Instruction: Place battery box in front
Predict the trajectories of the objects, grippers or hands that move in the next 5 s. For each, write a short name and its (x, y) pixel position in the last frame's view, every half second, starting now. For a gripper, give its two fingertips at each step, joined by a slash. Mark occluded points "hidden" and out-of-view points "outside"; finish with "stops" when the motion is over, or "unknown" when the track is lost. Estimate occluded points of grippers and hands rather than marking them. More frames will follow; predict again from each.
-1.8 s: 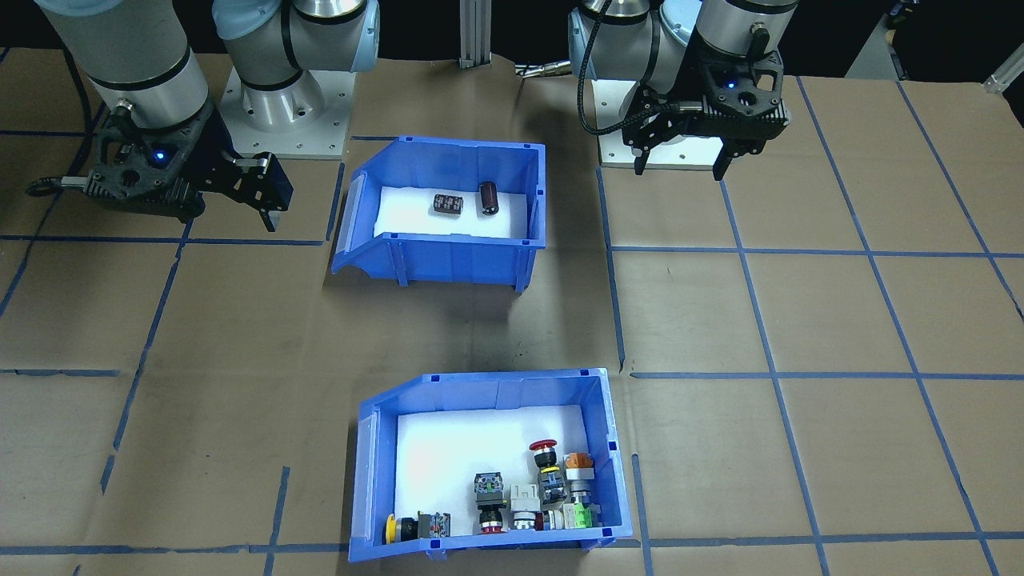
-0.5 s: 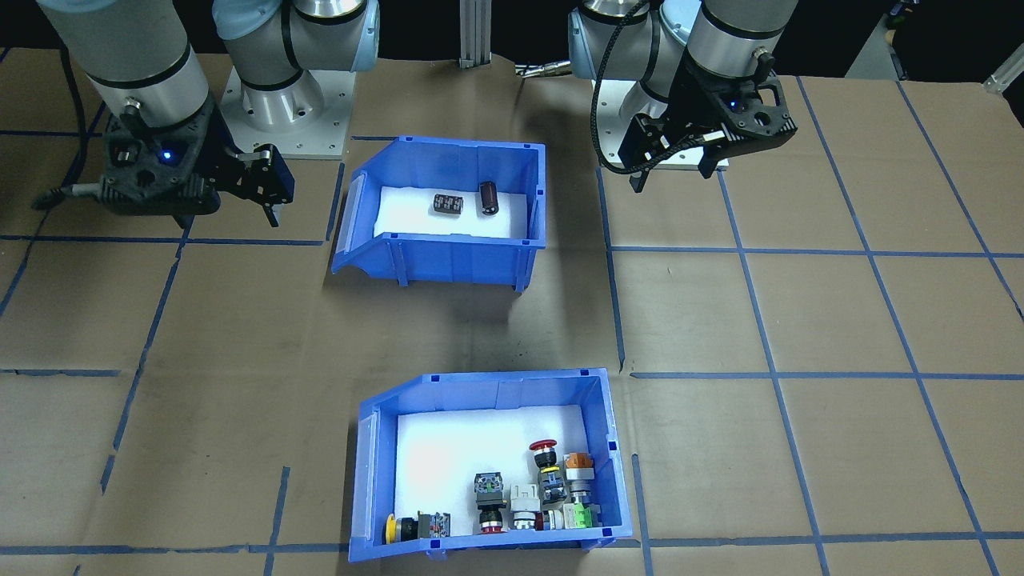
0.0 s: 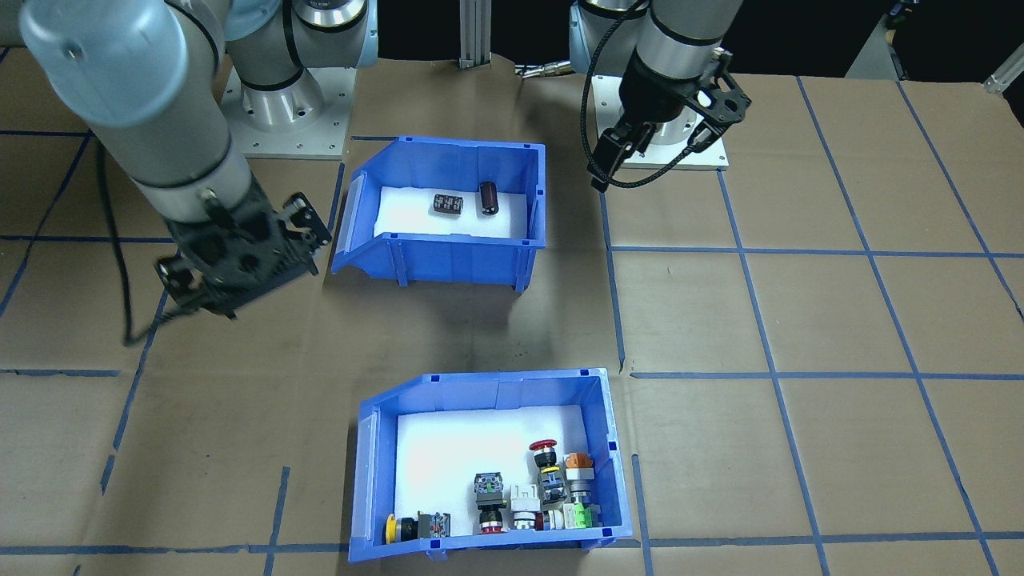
blue bin with batteries: (443, 213) (443, 213) (443, 213) (443, 213) (443, 213) (443, 213) (443, 213) (454, 218) (496, 247) (521, 312) (505, 384)
blue bin with push buttons: (490, 464) (490, 464) (490, 464) (490, 464) (490, 464) (490, 464) (436, 469) (321, 487) (199, 492) (137, 458) (143, 394)
robot's left gripper: (636, 151)/(600, 187) (570, 126)/(549, 170) (513, 121)/(501, 160) (488, 106)/(480, 148) (484, 117)/(478, 157) (475, 137)/(471, 171) (466, 172)/(466, 174) (468, 171)/(468, 171) (517, 194)/(517, 194) (545, 244)/(545, 244) (517, 333)/(517, 333)
robot's right gripper: (311, 271)/(235, 311) (405, 309)/(370, 379) (473, 320)/(464, 392) (500, 338)/(506, 405) (513, 371)/(516, 398) (521, 389)/(522, 396) (490, 393)/(490, 398) (388, 421)/(388, 423) (260, 437)/(260, 440) (173, 390)/(173, 393) (189, 316)/(189, 318)

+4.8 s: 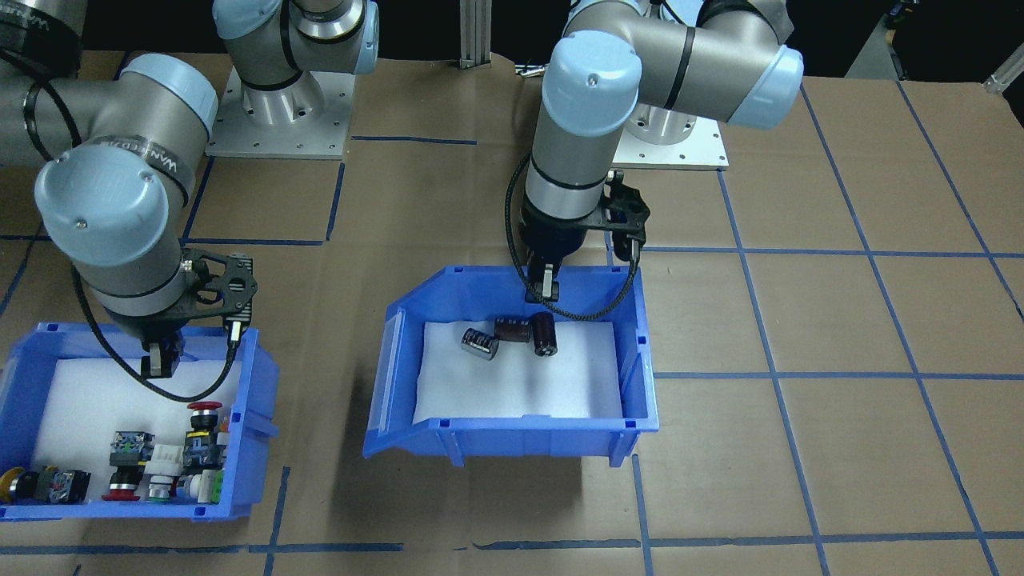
blue bin with batteries: (514, 365) (491, 415) (471, 461) (477, 461) stops
blue bin with push buttons: (133, 421) (159, 353) (185, 290) (202, 279) (227, 267) (295, 254) (359, 252) (390, 253) (405, 257) (420, 260) (426, 261)
robot's left gripper: (532, 299)/(532, 299) (498, 371)/(498, 372) (493, 384)/(492, 401) (493, 363)/(494, 424) (500, 355)/(496, 418) (557, 306)/(523, 369) (647, 291)/(568, 316) (666, 277)/(575, 272) (670, 267)/(579, 261) (686, 255)/(596, 250) (698, 253)/(607, 243)
robot's right gripper: (177, 347)/(177, 349) (206, 271)/(206, 273) (220, 228)/(220, 230) (225, 219)/(225, 221) (259, 209)/(259, 211) (335, 199)/(335, 201) (402, 197)/(402, 199) (434, 198)/(434, 201) (451, 176)/(458, 217) (447, 176)/(452, 217) (395, 170)/(384, 213)

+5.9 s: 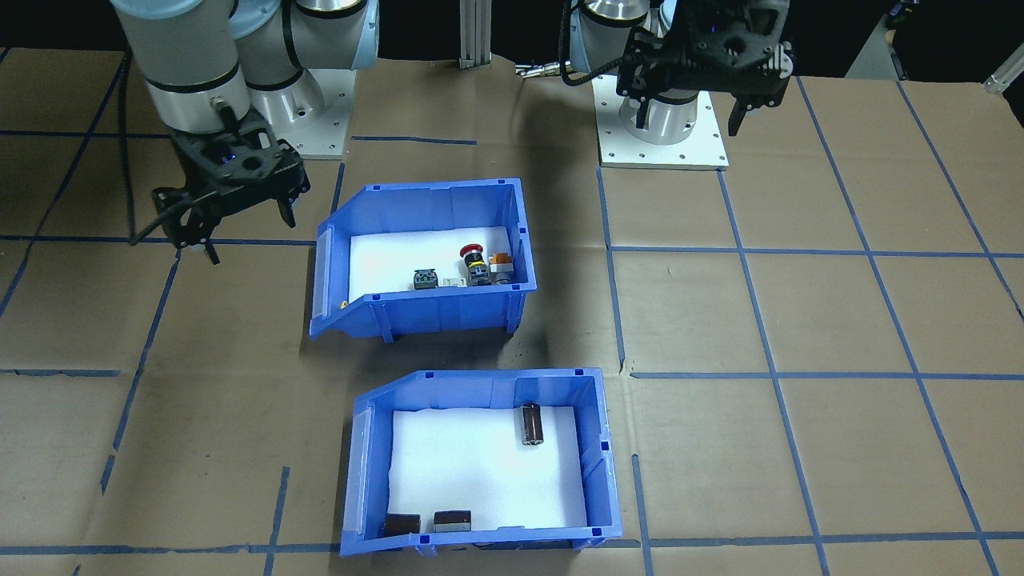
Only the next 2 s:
robot's left gripper: (731, 130)/(646, 124) (749, 126)/(669, 121) (764, 139)/(681, 136) (763, 147)/(680, 145) (763, 148)/(680, 145)
robot's right gripper: (288, 227)/(216, 259) (272, 251)/(184, 257) (288, 238)/(210, 230) (286, 237)/(210, 226) (280, 238)/(204, 226)

